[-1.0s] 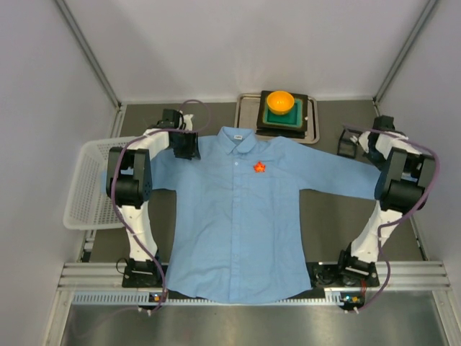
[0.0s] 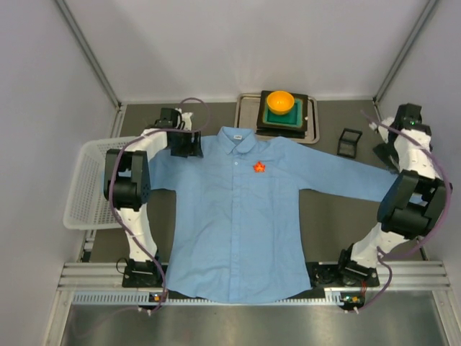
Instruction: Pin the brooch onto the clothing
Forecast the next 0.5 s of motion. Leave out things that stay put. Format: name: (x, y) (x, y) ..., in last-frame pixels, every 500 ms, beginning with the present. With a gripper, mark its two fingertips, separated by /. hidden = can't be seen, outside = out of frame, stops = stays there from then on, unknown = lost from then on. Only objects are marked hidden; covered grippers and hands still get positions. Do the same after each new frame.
robot's left gripper: (188, 156)/(202, 156) (174, 106)/(197, 110)
robot's right gripper: (398, 173)/(422, 159) (358, 105)/(385, 97)

